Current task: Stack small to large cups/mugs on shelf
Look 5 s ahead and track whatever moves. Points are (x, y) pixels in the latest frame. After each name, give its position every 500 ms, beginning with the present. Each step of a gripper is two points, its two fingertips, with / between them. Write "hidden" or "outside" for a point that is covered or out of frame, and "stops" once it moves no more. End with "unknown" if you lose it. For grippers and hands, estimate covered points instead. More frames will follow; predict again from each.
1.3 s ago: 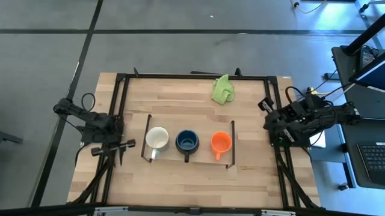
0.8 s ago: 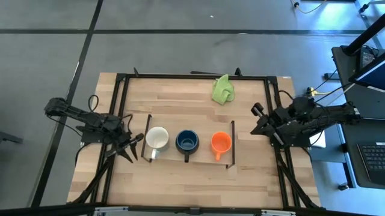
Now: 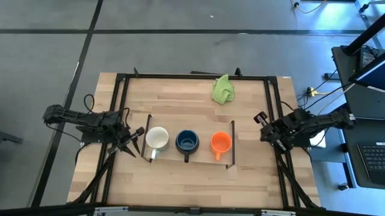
robot's left gripper: (140, 155)/(136, 157) (145, 148)/(142, 151) (149, 142)/(146, 145) (143, 149)/(139, 152) stops
robot's right gripper: (261, 140)/(261, 140) (245, 142)/(245, 142) (238, 136)/(238, 136) (238, 137)/(238, 137) (239, 139)/(239, 139) stops

